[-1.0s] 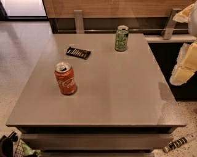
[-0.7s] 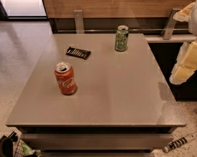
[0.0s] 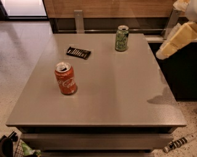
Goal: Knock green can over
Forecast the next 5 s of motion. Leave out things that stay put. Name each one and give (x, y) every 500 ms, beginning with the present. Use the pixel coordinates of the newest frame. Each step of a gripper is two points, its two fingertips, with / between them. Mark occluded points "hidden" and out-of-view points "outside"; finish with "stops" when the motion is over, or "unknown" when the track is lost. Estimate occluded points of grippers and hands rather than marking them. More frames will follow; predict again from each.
robot gripper: (158, 56)/(174, 5) (145, 43)/(168, 5) (137, 41)/(163, 12) (134, 42)/(160, 20) (129, 42)/(155, 21) (122, 42)/(148, 23) (118, 42)/(141, 26) (115, 42)/(134, 29) (116, 39)/(124, 34) (115, 39)/(122, 33) (115, 36)/(120, 31)

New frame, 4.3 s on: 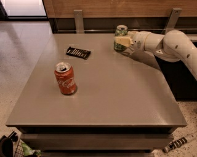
green soda can: (121, 38) (121, 36) (121, 34) (121, 32) (123, 32) (125, 33) (124, 38) (122, 44) (117, 48) stops
robot gripper: (115, 39)/(122, 34) (115, 37)/(121, 31) (114, 35)/(119, 29) (115, 34)/(119, 28) (117, 35)/(119, 28) (119, 37)/(120, 31) (119, 43)/(120, 36) (117, 48)/(119, 42) (111, 53)/(115, 46) (111, 53)/(114, 46) (109, 55)/(114, 45)

